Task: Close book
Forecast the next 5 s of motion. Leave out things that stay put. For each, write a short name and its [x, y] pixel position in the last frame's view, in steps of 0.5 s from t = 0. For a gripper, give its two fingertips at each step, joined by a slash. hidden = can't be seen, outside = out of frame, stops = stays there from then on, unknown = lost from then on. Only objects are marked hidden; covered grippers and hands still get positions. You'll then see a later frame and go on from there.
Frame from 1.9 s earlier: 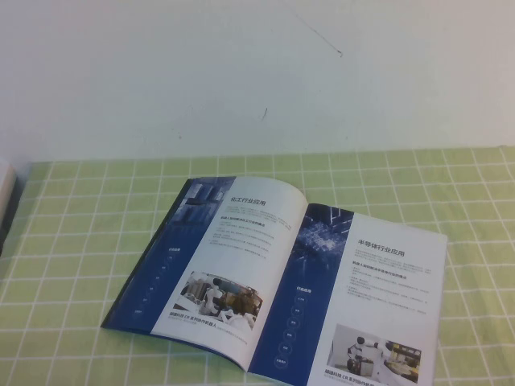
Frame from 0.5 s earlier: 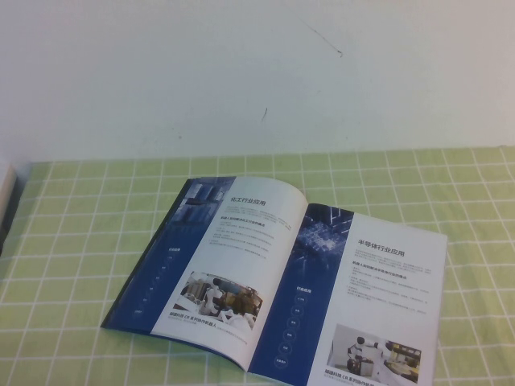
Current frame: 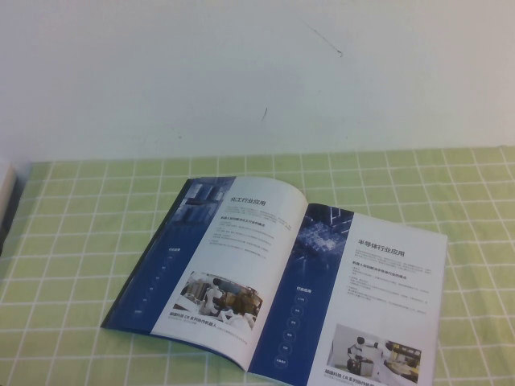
blue brochure book: [282, 283] [282, 283] [282, 283] [282, 283] [282, 283] [281, 282] [280, 280] [280, 280] [283, 279] [288, 279] [299, 279]
left gripper: outside outside outside outside [117, 217]/[115, 228] [148, 234]/[146, 242] [156, 243]/[153, 251] [169, 250]/[166, 259] [180, 252]/[177, 261] [187, 250]/[184, 258] [204, 250]/[200, 259]
right gripper: outside outside outside outside [439, 304]/[443, 314] [384, 344]/[388, 352] [381, 340]/[385, 348] stops

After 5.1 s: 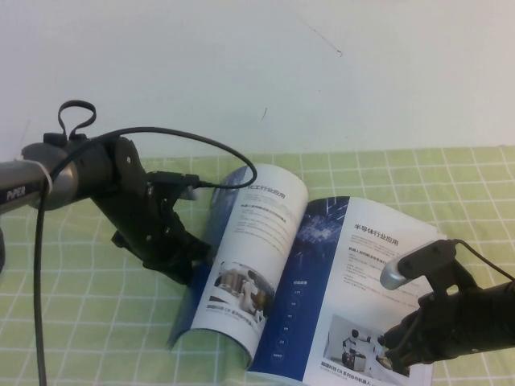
blue brochure book: [306, 279] [331, 271] [285, 281] [282, 277] [282, 277] [280, 279] [284, 278] [304, 278] [350, 287] [357, 296] [357, 296]
left gripper: [214, 252]/[210, 261] [282, 207]/[278, 215] [216, 150]/[210, 159] [165, 194]/[161, 202] [179, 214]/[175, 223] [155, 223]/[153, 232] [169, 237]/[165, 246] [205, 234]/[202, 243] [277, 214]/[273, 226] [228, 168]/[224, 199] [90, 240]/[97, 343]
right gripper: [380, 339]/[384, 347] [386, 342]/[390, 350] outside [476, 291]/[480, 303] [397, 345]/[400, 354] [393, 340]/[396, 349] [394, 345]/[397, 354] [395, 339]/[399, 348] [392, 274]/[397, 285] outside outside

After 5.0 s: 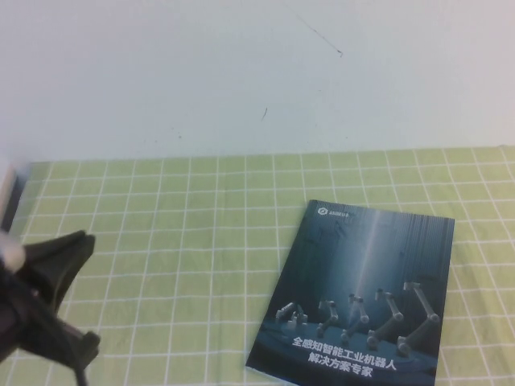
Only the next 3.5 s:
left gripper: [90, 240]/[97, 343] [104, 299]/[102, 374] outside outside outside outside outside outside

